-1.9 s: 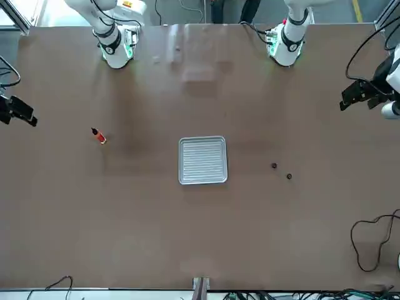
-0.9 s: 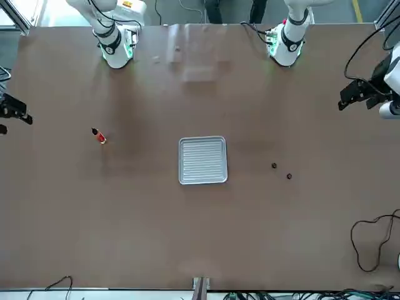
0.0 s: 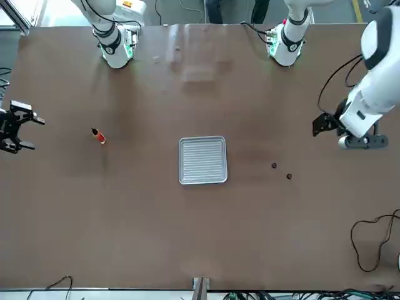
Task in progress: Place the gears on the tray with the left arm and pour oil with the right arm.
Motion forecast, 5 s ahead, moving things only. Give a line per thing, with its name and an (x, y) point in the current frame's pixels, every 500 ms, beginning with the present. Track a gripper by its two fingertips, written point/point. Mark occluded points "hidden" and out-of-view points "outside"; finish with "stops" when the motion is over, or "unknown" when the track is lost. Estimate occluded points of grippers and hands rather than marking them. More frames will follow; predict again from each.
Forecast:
left gripper: (44, 122)/(34, 148) (61, 115)/(57, 142) (79, 122)/(77, 146) (88, 122)/(85, 145) (95, 124)/(92, 145) (98, 127)/(95, 148) (101, 129)/(98, 148) (101, 131)/(99, 146) (101, 133)/(100, 144) stops
right gripper: (348, 143)/(365, 143) (304, 156)/(319, 155) (291, 171)/(304, 169) (282, 168)/(293, 167) (276, 167)/(286, 166) (275, 167)/(284, 166) (274, 167)/(283, 166) (273, 167)/(281, 167) (273, 167)/(279, 167) (273, 168)/(278, 167) (257, 165)/(262, 164)

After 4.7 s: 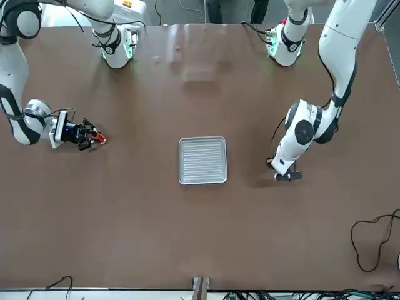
red oil bottle with black nozzle: (99, 136) (97, 138) (103, 144) (111, 151) (119, 155) (129, 159) (140, 154) (151, 150) (157, 148) (159, 147) (164, 147)
left gripper: (101, 133)/(99, 141) (98, 135)/(97, 143) (104, 141)/(102, 149) (111, 148)/(110, 156) (120, 151)/(119, 159) (129, 153)/(128, 163) (140, 149)/(140, 158) (152, 144)/(152, 153) (157, 142)/(157, 151) (159, 142)/(160, 151) (164, 141)/(165, 150)
right gripper: (274, 168)/(279, 167) (247, 163)/(251, 161) (227, 160)/(231, 158) (209, 157)/(213, 155) (214, 164)/(222, 161) (230, 178)/(238, 175) (256, 181)/(264, 180) (281, 184)/(290, 184) (293, 183)/(301, 183) (293, 181)/(301, 181) (288, 178)/(296, 178)

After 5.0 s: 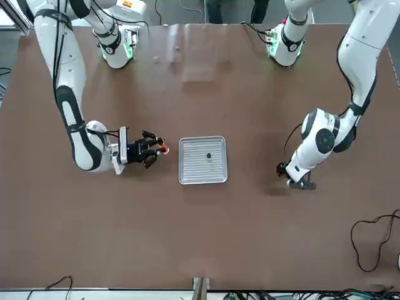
red oil bottle with black nozzle: (164, 147) (164, 147) (164, 147) (161, 148) (160, 149) (162, 149) (164, 148) (167, 147) (173, 146) (181, 143) (193, 137)
left gripper: (164, 141)/(165, 150) (164, 141)/(165, 150) (164, 142)/(165, 151) (161, 143)/(162, 152) (160, 144)/(160, 152) (162, 143)/(163, 152) (164, 143)/(165, 152) (167, 142)/(169, 151) (173, 140)/(175, 149) (181, 138)/(182, 146) (193, 133)/(194, 141)
right gripper: (288, 178)/(296, 178) (292, 178)/(298, 178) (294, 178)/(299, 178) (292, 178)/(297, 178) (280, 175)/(285, 175) (254, 167)/(259, 166) (228, 159)/(233, 157) (213, 156)/(218, 154) (215, 162)/(221, 159) (222, 170)/(229, 168) (249, 189)/(257, 189)

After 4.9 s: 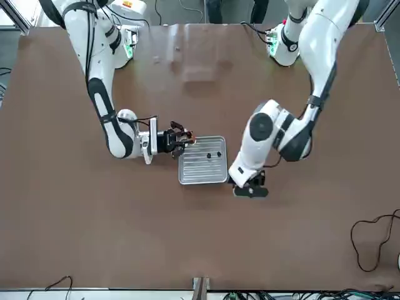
red oil bottle with black nozzle: (192, 138) (197, 134) (203, 130) (208, 126) (208, 127) (208, 128) (207, 130) (209, 129) (209, 130) (209, 132) (205, 134)
left gripper: (192, 134)/(193, 142) (198, 129)/(199, 138) (204, 125)/(204, 133) (211, 122)/(210, 131) (210, 124)/(209, 132) (210, 126)/(208, 131) (209, 129)/(208, 132) (211, 128)/(211, 131) (211, 130)/(211, 132) (211, 131)/(210, 134) (208, 133)/(207, 136)
right gripper: (243, 187)/(252, 187) (270, 194)/(280, 196) (298, 200)/(308, 205) (330, 192)/(341, 197) (351, 166)/(363, 169) (364, 148)/(377, 150) (363, 146)/(376, 148) (364, 145)/(376, 147) (364, 147)/(377, 149) stops

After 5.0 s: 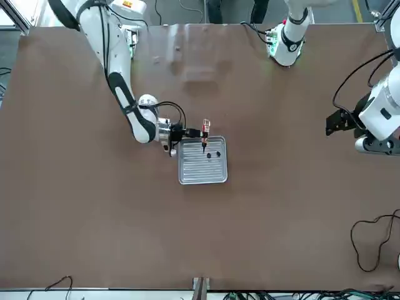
red oil bottle with black nozzle: (205, 134) (175, 141) (144, 148) (117, 153) (103, 152) (97, 150) (92, 152) (92, 152) (96, 149) stops
left gripper: (208, 133)/(207, 136) (178, 140)/(177, 144) (146, 144)/(145, 149) (120, 150)/(117, 158) (105, 148)/(103, 156) (100, 146)/(97, 155) (95, 148)/(92, 156) (95, 148)/(92, 156) (98, 146)/(96, 154) (100, 145)/(98, 154) (101, 144)/(98, 156)

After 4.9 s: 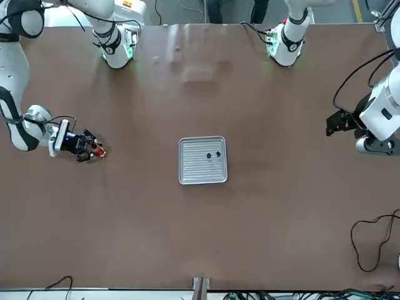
left gripper: (101, 145)/(99, 155) (100, 142)/(95, 161) (87, 139)/(83, 161) (74, 135)/(70, 159) (67, 131)/(60, 155) (64, 127)/(52, 150) (60, 123)/(43, 146) (55, 116)/(41, 134) (49, 106)/(43, 117) (42, 103)/(41, 109) (42, 105)/(41, 111)

